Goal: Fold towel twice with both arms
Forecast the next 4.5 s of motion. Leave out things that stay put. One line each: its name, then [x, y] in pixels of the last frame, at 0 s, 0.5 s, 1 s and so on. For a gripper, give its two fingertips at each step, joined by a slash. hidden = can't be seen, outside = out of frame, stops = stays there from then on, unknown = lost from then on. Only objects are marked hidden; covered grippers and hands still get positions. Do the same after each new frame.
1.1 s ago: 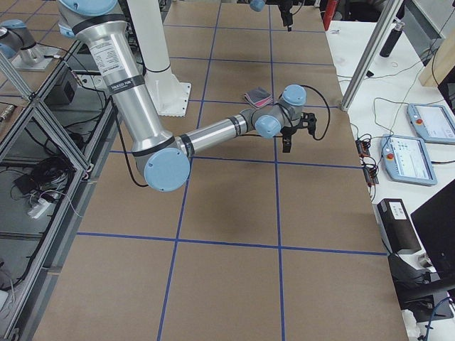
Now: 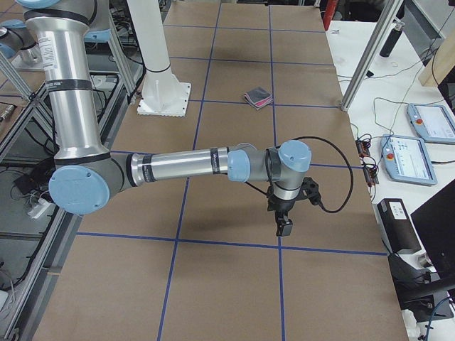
robot's left gripper: outside/[265, 5] outside/[261, 6] outside/[255, 2] outside outside outside stops
robot's right gripper: [271, 210]/[280, 232] [261, 217]/[268, 241] [258, 211]/[263, 236] [254, 209]/[256, 236] [250, 214]/[251, 240] [249, 215]/[250, 242] [254, 215]/[254, 242] stops

